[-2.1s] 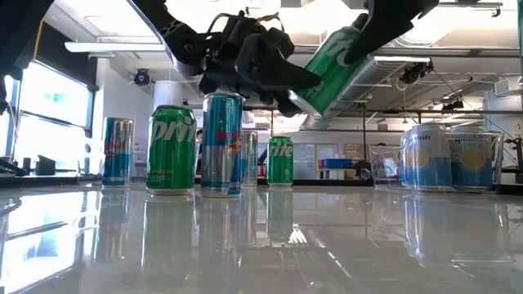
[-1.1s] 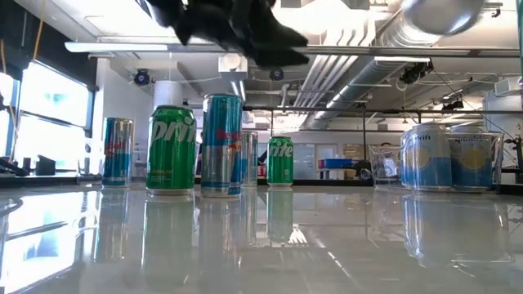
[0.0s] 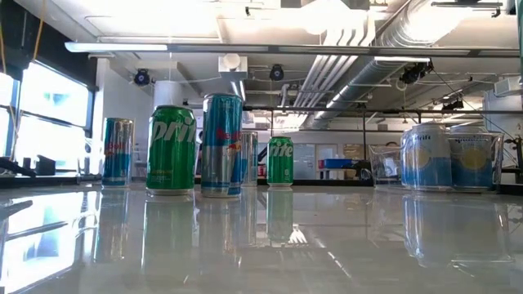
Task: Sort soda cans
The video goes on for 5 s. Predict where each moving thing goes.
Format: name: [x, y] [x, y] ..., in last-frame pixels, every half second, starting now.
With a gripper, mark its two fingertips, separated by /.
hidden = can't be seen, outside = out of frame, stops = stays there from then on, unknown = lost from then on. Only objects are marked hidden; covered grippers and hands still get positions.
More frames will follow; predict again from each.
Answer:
robot's right gripper: outside outside outside outside outside outside outside outside/[520, 72] outside/[485, 50] outside outside

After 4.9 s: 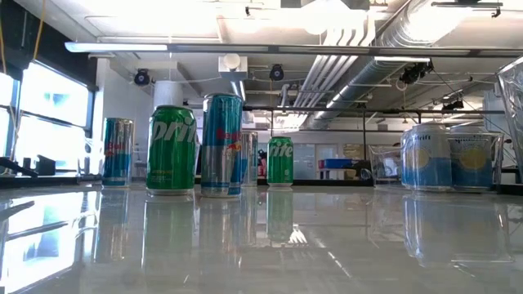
robot's left gripper: outside outside outside outside outside outside [151, 33]/[148, 22] [153, 35]/[152, 26] stops
robot's right gripper: outside outside outside outside outside [295, 18]/[304, 40] [267, 90]/[281, 99] [278, 125]/[292, 130] [279, 122]/[293, 133] [279, 122]/[293, 128] [279, 128]/[293, 139]

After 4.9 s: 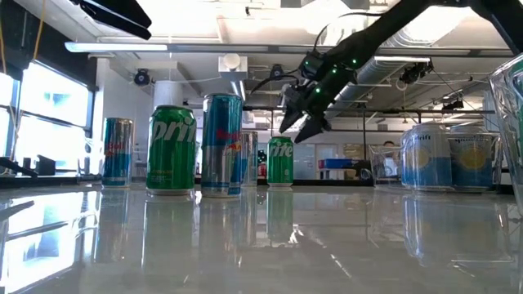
green Sprite can: [280, 162] [279, 161] [279, 161] [281, 161] [283, 162] [283, 162] [282, 162] [282, 161] [288, 143] [324, 55] [345, 2]
robot's left gripper: [152, 36]/[152, 25] [152, 36]/[153, 25] [152, 36]/[153, 25] [152, 36]/[153, 25] [153, 35]/[155, 26] [158, 44]/[163, 38] [160, 50]/[164, 43] [160, 50]/[164, 43] [160, 49]/[164, 43] [148, 43]/[150, 30] [142, 27]/[146, 10]
robot's right gripper: [280, 130]/[295, 141] [275, 122]/[288, 135] [272, 122]/[287, 137] [283, 130]/[299, 145] [293, 126]/[302, 128] [277, 121]/[286, 125] [275, 135]/[285, 140] [274, 142]/[281, 145] [276, 143]/[283, 145] [294, 52]/[297, 60] outside

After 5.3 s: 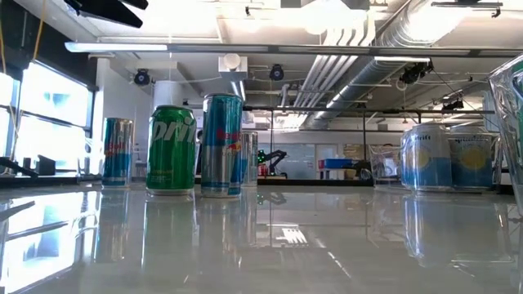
green Sprite can: [172, 150] [172, 150] [172, 150] [172, 150] [172, 150] [172, 150] [172, 150] [175, 150] [182, 151] [185, 151] [180, 148]
robot's left gripper: [143, 23]/[149, 6] [144, 23]/[148, 6] [145, 17]/[153, 4] [147, 17]/[157, 3] [145, 25]/[144, 4] [130, 85]/[132, 86] [114, 124]/[123, 117] [160, 122]/[170, 119] [182, 123]/[189, 121] [187, 126]/[192, 126] [179, 127]/[181, 125]

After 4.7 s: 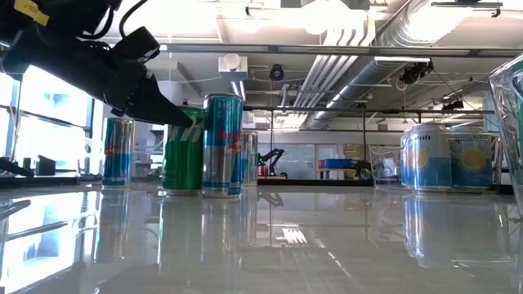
green Sprite can: [186, 151] [176, 146] [168, 115] [200, 119] [233, 129] [227, 129] [222, 128] hidden hidden hidden hidden
robot's left gripper: [185, 127]/[190, 127] [178, 122]/[175, 116] [178, 87]/[148, 54] [246, 86]/[220, 67] [245, 106]/[210, 81] [215, 77]/[193, 56] [170, 50]/[155, 34] [154, 16]/[145, 3] [158, 20]/[151, 9] [161, 25]/[159, 13] [162, 24]/[159, 11]
robot's right gripper: outside outside outside outside/[275, 30] [261, 41]/[266, 75] [222, 58]/[232, 91] [215, 45]/[227, 76] outside outside outside outside

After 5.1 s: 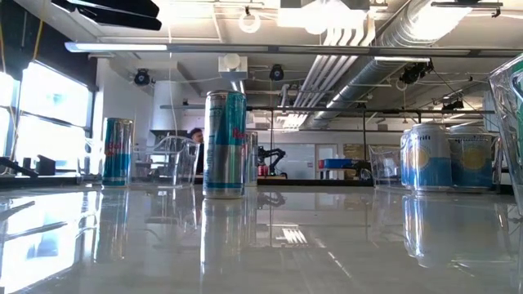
robot's left gripper: [162, 24]/[159, 11] [162, 25]/[159, 11] [161, 25]/[159, 11] [161, 25]/[159, 11] [162, 26]/[157, 10] [165, 19]/outside [152, 43]/[156, 32] [107, 70]/[111, 71] [119, 92]/[118, 90] [133, 99]/[104, 96] [127, 131]/[96, 130]
robot's right gripper: outside outside outside outside outside outside [345, 5]/[348, 34] [268, 36]/[287, 72] [298, 15]/[312, 58] [300, 10]/[316, 57] [296, 13]/[314, 59]

